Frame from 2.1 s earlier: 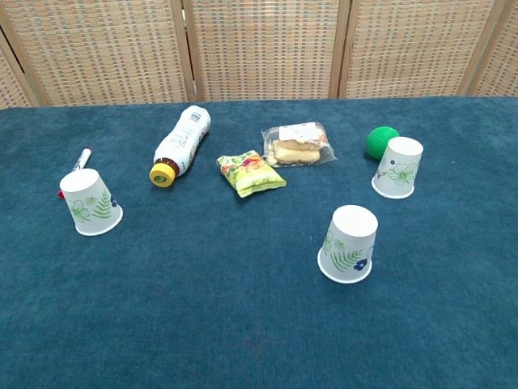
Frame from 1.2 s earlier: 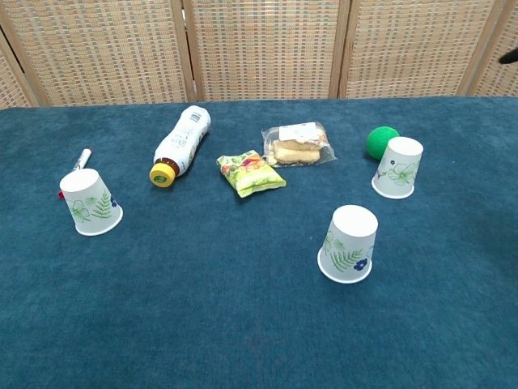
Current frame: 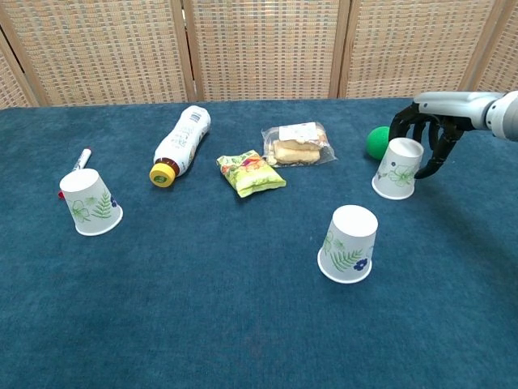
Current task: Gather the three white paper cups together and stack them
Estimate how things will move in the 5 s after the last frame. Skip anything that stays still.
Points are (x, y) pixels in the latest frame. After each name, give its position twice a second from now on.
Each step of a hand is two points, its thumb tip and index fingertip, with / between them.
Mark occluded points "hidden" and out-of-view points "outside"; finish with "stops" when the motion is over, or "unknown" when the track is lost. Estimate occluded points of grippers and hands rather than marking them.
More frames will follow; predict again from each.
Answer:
white floral paper cup: (397, 169) (399, 168) (410, 199) (414, 232) (409, 241) stops
white floral paper cup: (91, 203) (91, 203) (91, 203) (91, 203) (91, 203) (91, 203) (91, 203) (89, 204) (105, 188) (196, 175) (266, 217)
left robot hand: outside outside outside outside outside (0, 174)/(13, 100) (82, 207)/(144, 131) (80, 214)/(110, 177) (99, 199)/(114, 171) (189, 186)/(206, 155) (240, 211)/(261, 174)
right robot hand: (415, 177)/(391, 143) (410, 174)/(389, 143) (427, 206)/(396, 174) (445, 233)/(397, 185) (476, 224)/(389, 139) outside outside outside outside outside outside

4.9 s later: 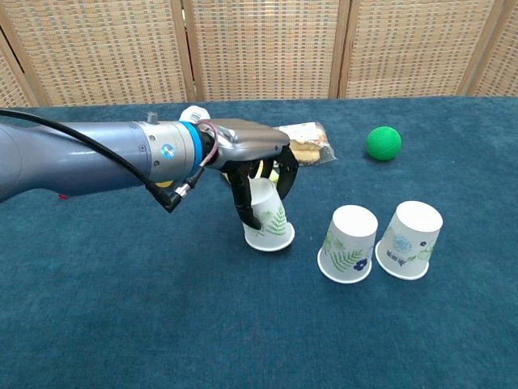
white floral paper cup: (265, 216) (267, 221) (268, 223) (268, 223) (268, 223) (267, 216) (263, 184) (337, 150) (404, 169) (403, 192) (405, 194)
left robot hand: (260, 227)/(279, 199) (159, 149)/(188, 74) outside outside outside outside outside outside outside outside outside
right robot hand: outside outside (504, 148)/(429, 59) (402, 153)/(327, 79) (283, 200)/(220, 142) (292, 229)/(241, 184) (277, 198)/(247, 161) (351, 165)/(323, 130) (423, 187)/(388, 151) (419, 209)/(382, 176) (420, 210)/(349, 145)

